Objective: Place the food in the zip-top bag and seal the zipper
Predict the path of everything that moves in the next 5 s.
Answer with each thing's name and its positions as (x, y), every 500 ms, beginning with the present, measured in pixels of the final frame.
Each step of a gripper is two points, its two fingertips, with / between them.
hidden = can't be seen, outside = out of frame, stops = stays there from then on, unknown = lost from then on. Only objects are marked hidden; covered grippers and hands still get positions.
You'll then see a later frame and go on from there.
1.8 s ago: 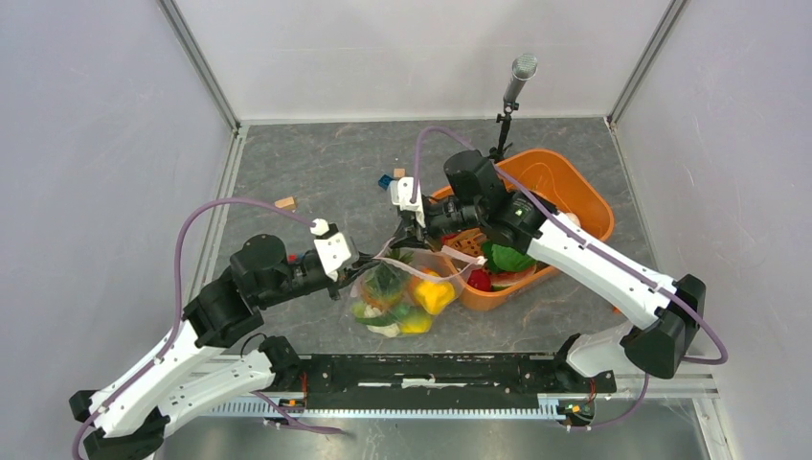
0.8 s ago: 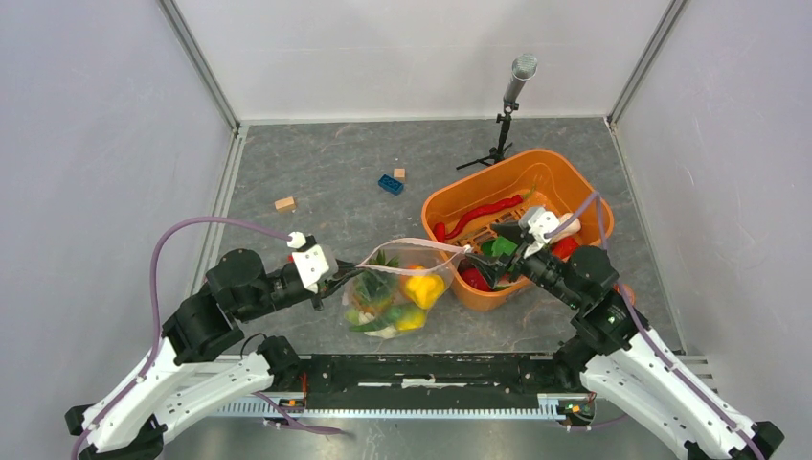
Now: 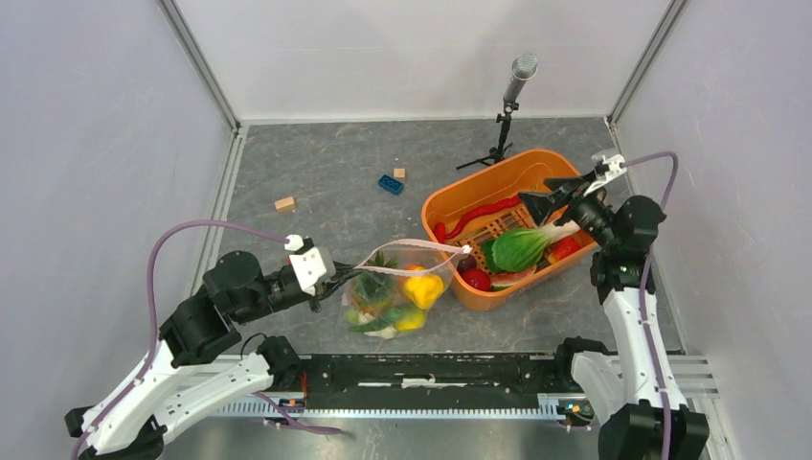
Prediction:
robot's left gripper: (363, 269)/(363, 269) (367, 270)/(367, 270) (363, 275)/(363, 275) (362, 276)/(362, 276) (362, 275)/(362, 275) (360, 276)/(360, 276) (342, 248)/(360, 284) (378, 201)/(396, 249) (459, 240)/(463, 285) (466, 256)/(469, 283) (467, 261)/(468, 274)
robot's right gripper: (519, 193)/(542, 181) (490, 262)/(499, 230) (465, 277)/(465, 253) (460, 272)/(459, 256) (457, 274)/(457, 260) (455, 268)/(455, 268) (458, 264)/(458, 264) (458, 262)/(458, 262) (454, 267)/(454, 267) stops

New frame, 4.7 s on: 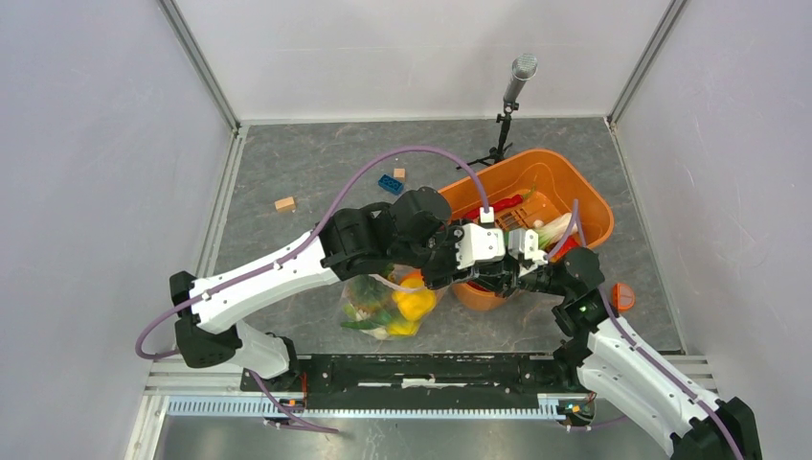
clear zip-top bag of toy food: (395, 288) (395, 289) (395, 290) (394, 291) (395, 294) (404, 298) stops
robot's left gripper: (465, 259)/(467, 281) (467, 261)/(468, 276) (468, 269)/(468, 269) (454, 265)/(454, 265) (431, 266)/(431, 266) (419, 268)/(419, 268) (417, 270)/(417, 270) (417, 271)/(417, 271) (421, 270)/(421, 270) (420, 268)/(420, 268) (404, 267)/(404, 267)
robot's right gripper: (454, 271)/(454, 271) (454, 272)/(454, 272) (454, 271)/(454, 271) (455, 267)/(455, 267) (456, 263)/(456, 263) (457, 261)/(457, 261) (455, 272)/(458, 255) (448, 277)/(451, 241) (432, 271)/(432, 243) (424, 265)/(424, 265) (430, 258)/(430, 258)

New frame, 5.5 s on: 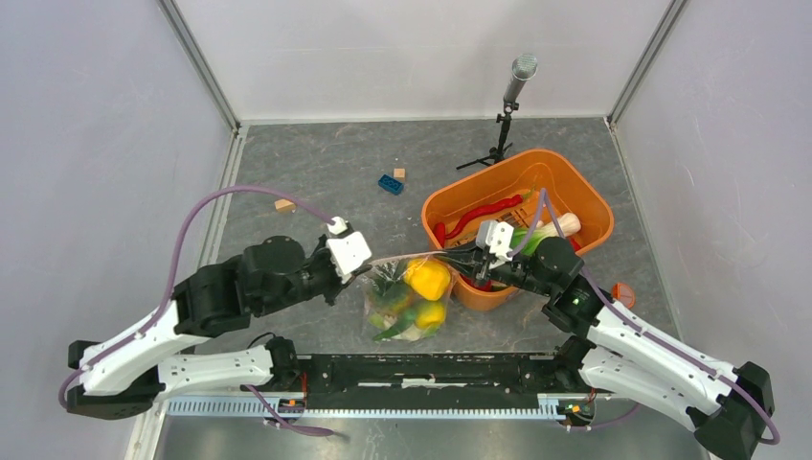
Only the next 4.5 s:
clear zip-top bag of toy food: (407, 296) (406, 295) (403, 294) (399, 295) (393, 297) (384, 288) (340, 212) (382, 281) (377, 285) (376, 286)
robot's left gripper: (369, 263)/(369, 263) (355, 261)/(355, 261) (319, 231)/(353, 262) (295, 215)/(337, 236) (289, 200)/(333, 213) (257, 210)/(298, 204) (224, 221)/(266, 208) (238, 216)/(279, 208) (278, 218)/(316, 214) (269, 227)/(305, 214)
robot's right gripper: (435, 251)/(435, 251) (435, 250)/(435, 250) (432, 250)/(432, 250) (410, 256)/(410, 256) (402, 264)/(402, 264) (395, 251)/(395, 251) (352, 181)/(352, 181) (410, 309)/(410, 286) (438, 250)/(464, 221) (538, 185)/(581, 182)

